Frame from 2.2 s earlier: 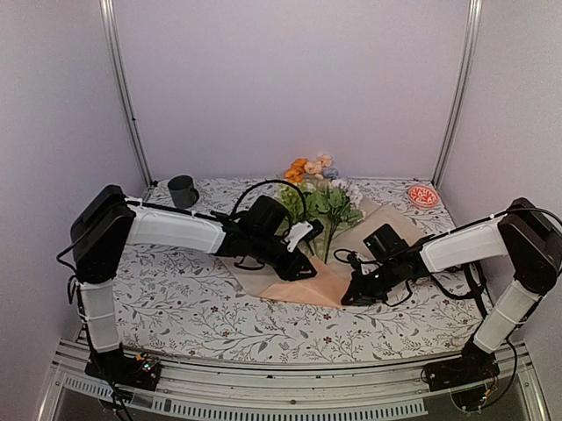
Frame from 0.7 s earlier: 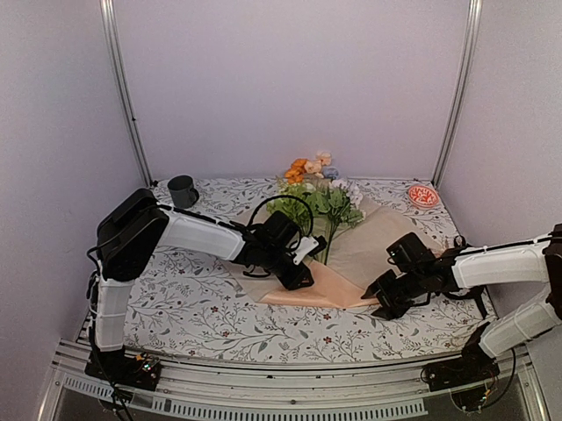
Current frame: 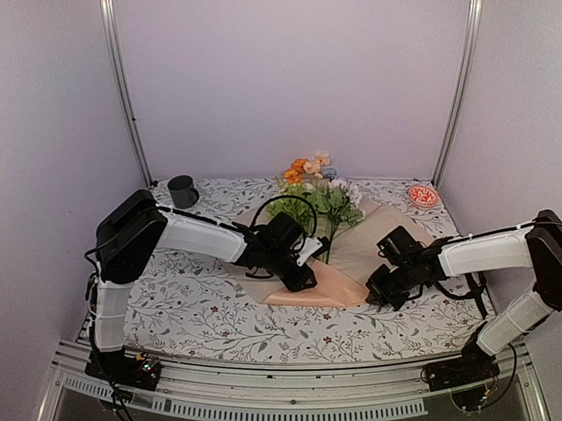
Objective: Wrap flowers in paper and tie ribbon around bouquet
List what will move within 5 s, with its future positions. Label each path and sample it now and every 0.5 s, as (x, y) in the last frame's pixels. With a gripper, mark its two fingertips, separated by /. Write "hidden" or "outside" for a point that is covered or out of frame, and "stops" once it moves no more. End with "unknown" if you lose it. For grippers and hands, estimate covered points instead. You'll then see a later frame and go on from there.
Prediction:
peach wrapping paper: (328, 246) (323, 245) (315, 244) (300, 241) (294, 239) (292, 239) (290, 239) (287, 242) (283, 245) (278, 247) (278, 247)
bunch of artificial flowers: (318, 201) (317, 201) (316, 202) (310, 202) (307, 202) (306, 202) (306, 202) (302, 202) (298, 202) (293, 203) (293, 203)
robot's left gripper: (309, 279)/(315, 285) (322, 272)/(328, 279) (319, 278)/(325, 284) (318, 277)/(323, 282) (309, 265)/(314, 270) (285, 227)/(295, 232) (307, 217)/(320, 222) (300, 235)/(300, 235) (284, 246)/(284, 246) (280, 248)/(280, 248) (279, 248)/(279, 248)
robot's right gripper: (369, 298)/(369, 299) (366, 286)/(366, 286) (353, 276)/(354, 276) (322, 275)/(323, 275) (323, 296)/(323, 296) (322, 297)/(323, 297) (322, 298)/(323, 297) (321, 298)/(322, 297) (315, 304)/(325, 296) (304, 273)/(310, 269) (315, 313)/(315, 313)

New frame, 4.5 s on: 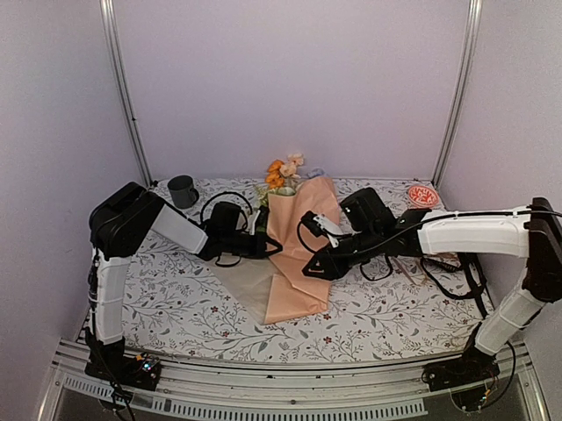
robot's left gripper: (280, 248)/(280, 248) (279, 248)/(279, 248) (278, 247)/(278, 247) (277, 247)/(277, 247) (270, 242)/(277, 241) (284, 241)/(290, 248) (284, 310)/(286, 313) (266, 325)/(269, 330) (277, 319)/(280, 326) (203, 243)/(222, 241) (190, 251)/(207, 238)
robot's right gripper: (304, 273)/(310, 269) (315, 313)/(315, 313) (315, 318)/(316, 318) (303, 291)/(304, 291) (311, 305)/(312, 305) stops

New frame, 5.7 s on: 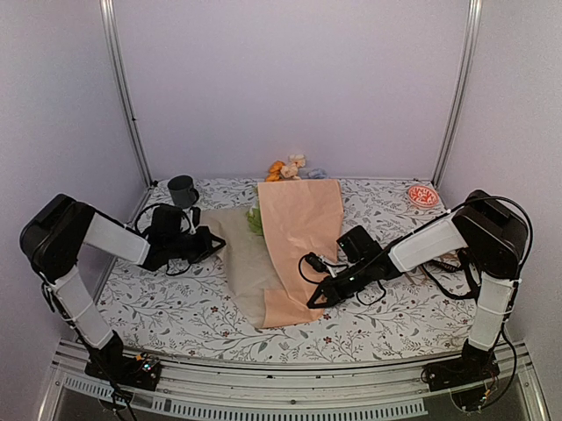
peach wrapping paper: (281, 248) (296, 242) (306, 247) (312, 250) (317, 252) stops
bunch of artificial flowers: (292, 206) (297, 206) (303, 209) (308, 211) (313, 212) stops
robot's left gripper: (225, 243)/(225, 243) (261, 206)/(261, 206) (304, 206)/(304, 206) (313, 231)/(313, 231) (314, 238)/(314, 238) (315, 235)/(315, 235) (327, 233)/(327, 233) (326, 245)/(326, 245) (326, 245)/(326, 245) (323, 247)/(323, 247) (315, 240)/(327, 241)
robot's right gripper: (310, 308)/(311, 308) (309, 310)/(309, 310) (307, 312)/(308, 312) (309, 315)/(309, 315) (320, 289)/(326, 288) (328, 270)/(329, 270) (323, 268)/(323, 268) (330, 253)/(336, 255) (317, 248)/(329, 254) (320, 251)/(321, 252) (325, 256)/(325, 256)

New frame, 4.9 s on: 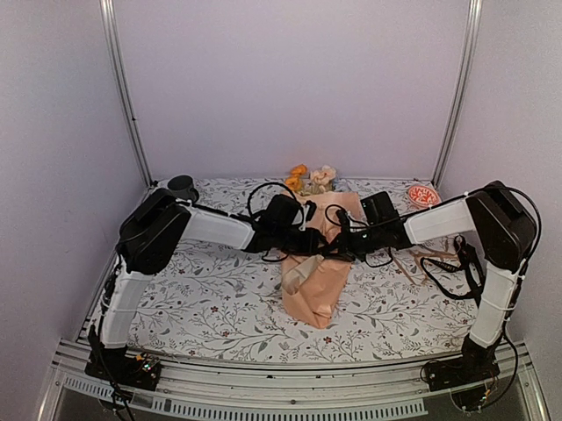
robot's left gripper: (317, 245)/(326, 245) (314, 238)/(326, 239) (312, 244)/(323, 245) (311, 244)/(323, 246) (311, 243)/(324, 247) (325, 220)/(342, 234) (288, 289)/(320, 310) (284, 287)/(316, 310) (279, 286)/(313, 304) (322, 310)/(325, 314) (321, 332)/(321, 332)
robot's right gripper: (323, 254)/(323, 255) (328, 264)/(328, 264) (330, 246)/(334, 248) (320, 223)/(330, 229) (328, 233)/(329, 233) (332, 239)/(332, 239) (333, 242)/(333, 242) (333, 243)/(333, 243) (333, 243)/(333, 243) (333, 244)/(334, 244) (335, 238)/(335, 238)

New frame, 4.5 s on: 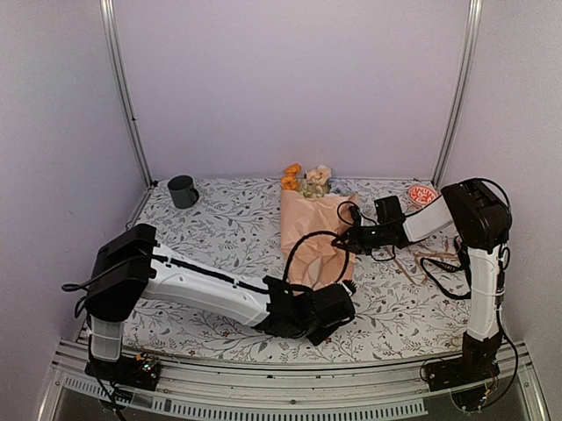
bunch of artificial flowers: (313, 213) (313, 213) (314, 215) (314, 215) (313, 215) (313, 215) (314, 215) (317, 216) (319, 217) (319, 216) (326, 216)
robot's left gripper: (322, 315)/(324, 318) (322, 332)/(322, 332) (327, 336)/(327, 336) (328, 337)/(328, 337) (328, 337)/(328, 337) (328, 337)/(328, 337) (328, 337)/(328, 337) (327, 322)/(332, 350) (367, 300)/(371, 317) (339, 298)/(342, 307) (339, 300)/(343, 309)
robot's right gripper: (333, 244)/(334, 244) (335, 237)/(336, 237) (346, 224)/(353, 231) (328, 234)/(337, 242) (329, 207)/(344, 211) (319, 241)/(320, 241) (331, 246)/(332, 246) (328, 249)/(329, 249) (328, 255)/(328, 255) (328, 250)/(328, 251) (340, 250)/(340, 250)

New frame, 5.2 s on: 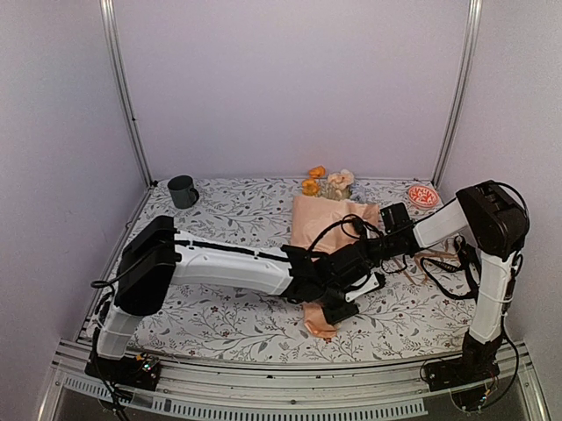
robot's left gripper: (345, 297)/(352, 314) (322, 258)/(328, 265) (333, 299)/(338, 309) (335, 314)/(339, 325) (334, 315)/(337, 325) (334, 316)/(338, 326) (334, 316)/(338, 326) (334, 316)/(338, 325) (333, 315)/(337, 324) (339, 287)/(346, 310) (306, 280)/(315, 293)
robot's right gripper: (342, 260)/(342, 260) (341, 259)/(341, 259) (341, 259)/(342, 259) (342, 258)/(342, 258) (353, 235)/(365, 242) (355, 251)/(373, 266) (342, 254)/(356, 269) (347, 265)/(355, 279) (340, 269)/(340, 271) stops

